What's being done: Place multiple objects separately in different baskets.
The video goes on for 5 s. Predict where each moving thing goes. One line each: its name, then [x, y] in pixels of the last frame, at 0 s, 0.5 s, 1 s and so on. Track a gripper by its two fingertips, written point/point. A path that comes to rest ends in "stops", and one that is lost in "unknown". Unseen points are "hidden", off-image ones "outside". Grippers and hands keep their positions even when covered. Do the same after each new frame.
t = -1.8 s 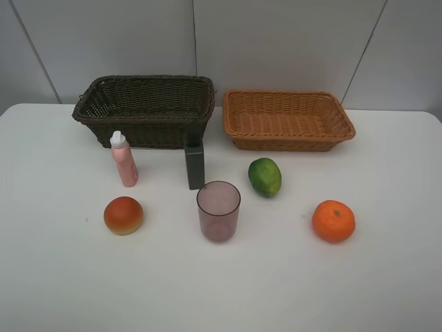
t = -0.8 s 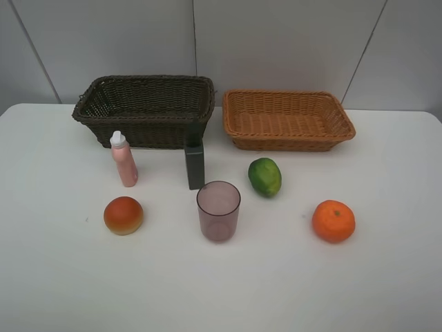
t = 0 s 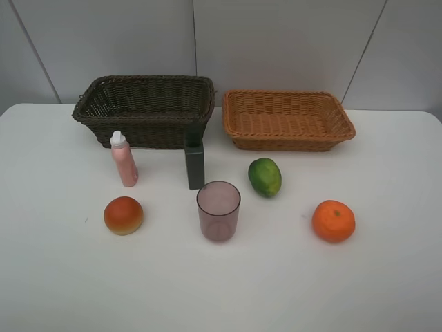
black robot gripper: outside outside outside outside outside [340, 104]/[394, 104] [267, 120]/[321, 110] [258, 154]/[308, 141] [250, 165]/[297, 152] [247, 174]/[291, 161] [244, 180]/[288, 166]

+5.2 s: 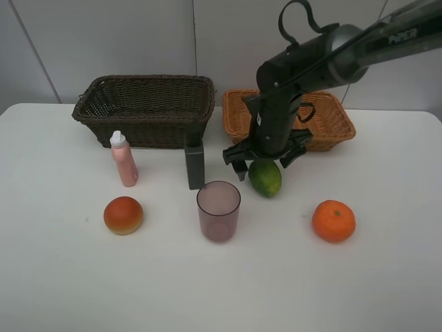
green mango: [265, 177] [265, 177] [265, 178] [266, 179] [272, 178] [287, 159] [301, 140] [304, 124] [306, 109] [303, 116] [301, 119]
black robot gripper: [242, 181]/[285, 167] [242, 189]/[284, 175] [247, 191]/[281, 178] [250, 191]/[281, 179] [254, 189]/[286, 177] [267, 171]/[302, 158] [280, 153]/[318, 138] [284, 135]/[320, 123] [288, 117]/[320, 108] [286, 122]/[316, 114] [283, 125]/[316, 116]

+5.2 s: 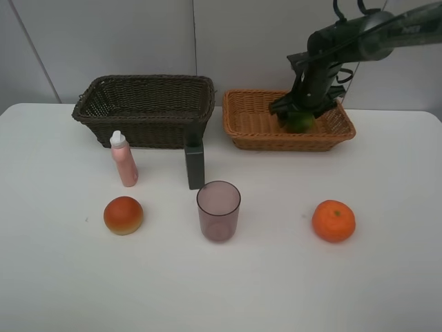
black robot gripper: [282, 126]/[316, 117] [281, 124]/[318, 114] [291, 84]/[336, 76] [327, 119]/[380, 109] [353, 148]/[413, 136] [340, 168]/[397, 159] [322, 194]/[375, 185] [312, 194]/[362, 185] [306, 192]/[355, 184] [308, 206]/[358, 199] [312, 212]/[360, 200]

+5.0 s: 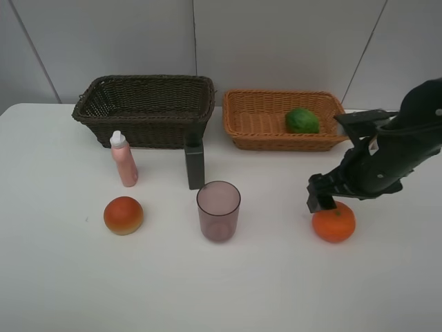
orange: [334, 221] [334, 221] [334, 221] [334, 221] [334, 221] [334, 222] [334, 222] [332, 222] [327, 204] [313, 149] [298, 94]
black robot gripper: [312, 211]/[360, 199] [309, 226]/[357, 211] [309, 226]/[356, 210] [309, 231]/[355, 214] [309, 234]/[354, 216] [312, 236]/[353, 218] [315, 235]/[352, 218] [313, 234]/[351, 218] [307, 215]/[346, 200] [293, 157]/[332, 145] [278, 100]/[318, 90]

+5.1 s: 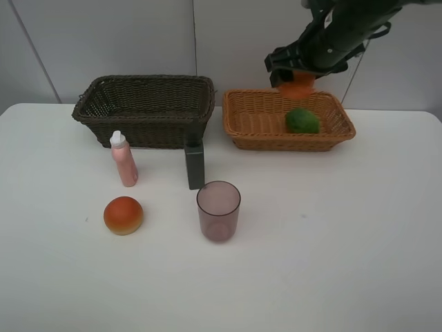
orange: [295, 81] [277, 83] [260, 97] [248, 110] [252, 111] stops
black robot gripper: [274, 86]/[314, 77] [260, 88]/[294, 79] [254, 93]/[288, 85] [249, 97]/[284, 90] [250, 99]/[285, 92] [252, 101]/[288, 94] [261, 93]/[302, 84] [279, 99]/[327, 89] [260, 111]/[314, 95] [220, 100]/[276, 88] [180, 99]/[238, 90]

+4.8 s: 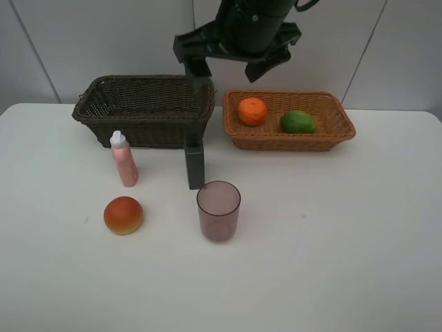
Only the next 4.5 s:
dark rectangular bottle: [195, 158] [195, 158] [195, 158] [195, 158] [195, 158] [195, 159] [194, 159] [194, 159] [197, 159] [198, 137]
black robot gripper: [195, 90]/[251, 82] [158, 114]/[219, 104] [161, 136]/[216, 122] [164, 154]/[216, 138] [168, 162]/[217, 145] [173, 159]/[216, 144] [178, 159]/[211, 147] [182, 158]/[205, 150] [186, 158]/[206, 150] [188, 133]/[209, 125]

